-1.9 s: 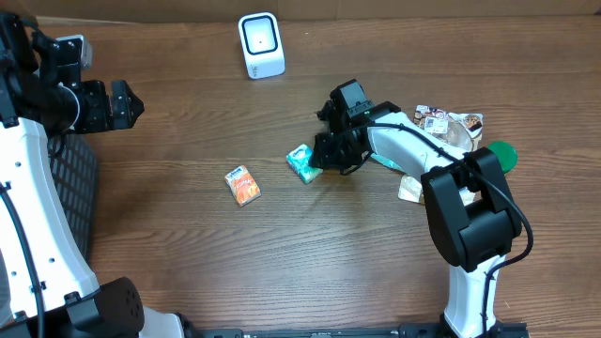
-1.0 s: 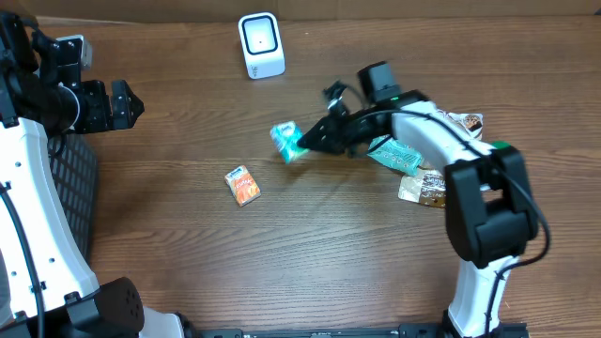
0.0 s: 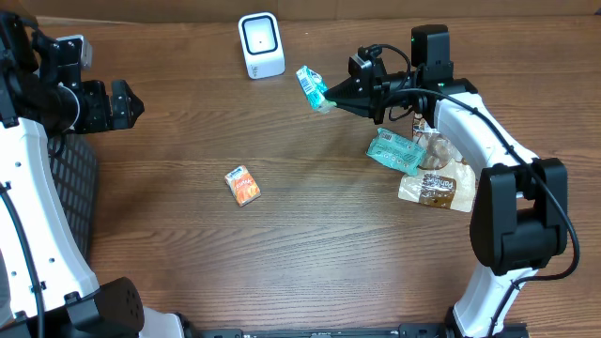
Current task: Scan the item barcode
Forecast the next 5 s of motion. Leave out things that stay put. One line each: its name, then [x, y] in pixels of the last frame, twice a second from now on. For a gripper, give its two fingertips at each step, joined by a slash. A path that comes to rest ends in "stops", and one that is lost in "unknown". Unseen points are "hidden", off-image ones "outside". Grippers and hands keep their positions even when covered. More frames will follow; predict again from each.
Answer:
small teal tissue pack: [315, 89] [316, 111] [319, 56] [282, 17] [264, 20] [280, 35] [304, 52] [328, 68] [446, 126] [457, 173] [459, 174]
robot's right gripper: [327, 101]/[327, 101] [327, 122]/[327, 123] [337, 77]/[337, 77] [285, 13]/[285, 13] [271, 31]/[271, 31] [265, 33]/[265, 33] [272, 39]/[272, 39] [362, 93]/[362, 92] [453, 128]/[454, 128] [438, 149]/[467, 161] [349, 111]/[376, 116]

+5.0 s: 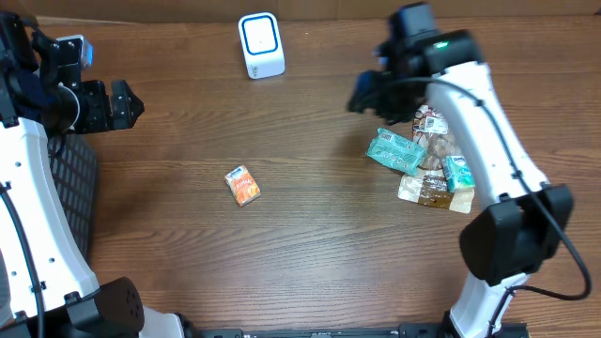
small orange tissue pack: [242, 185] [242, 185] [242, 185] [249, 185] [267, 186] [301, 144] [298, 118] [321, 93] [330, 86] [328, 92] [326, 93]
robot's right gripper: [349, 111]/[376, 116] [260, 169]/[278, 166] [251, 191]/[267, 189] [245, 194]/[257, 193] [271, 199]/[271, 199] [318, 148]/[319, 148] [302, 134]/[302, 134] [335, 103]/[335, 103] [338, 104]/[338, 104] [341, 102]/[341, 102] [332, 124]/[332, 124]

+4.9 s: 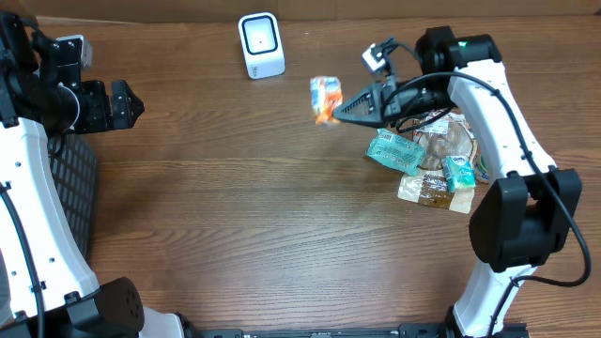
small orange tissue pack: [326, 100] [326, 69] [295, 30] [270, 25] [284, 31] [340, 39] [396, 47] [426, 87] [432, 136] [434, 156] [434, 156]
robot's right gripper: [336, 116]/[336, 116] [339, 119]/[339, 119] [307, 31]/[307, 31] [281, 39]/[281, 39] [283, 38]/[283, 38] [282, 52]/[282, 52] [363, 47]/[363, 47] [442, 134]/[442, 134] [439, 160]/[446, 162] [443, 141]/[463, 146] [444, 166]/[505, 176]

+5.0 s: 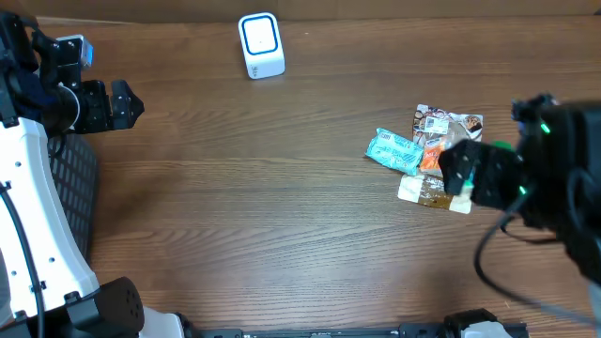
robot's left gripper: [80, 116]/[136, 108] [80, 116]/[136, 108] [80, 116]/[136, 108] [80, 116]/[136, 108] [80, 116]/[136, 108] [80, 116]/[136, 108] [80, 116]/[136, 108] [81, 116]/[136, 108] [133, 104]/[194, 114] [128, 98]/[196, 117] [153, 165]/[213, 180]
robot's right gripper: [444, 166]/[505, 176] [462, 185]/[525, 194] [457, 126]/[526, 115] [436, 152]/[496, 139] [417, 188]/[468, 175] [410, 197]/[457, 186] stops

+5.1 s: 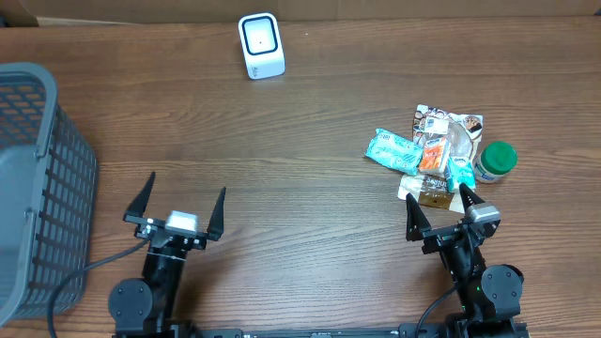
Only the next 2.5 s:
robot's left gripper: [158, 173]/[215, 187] [165, 188]/[218, 202] stops

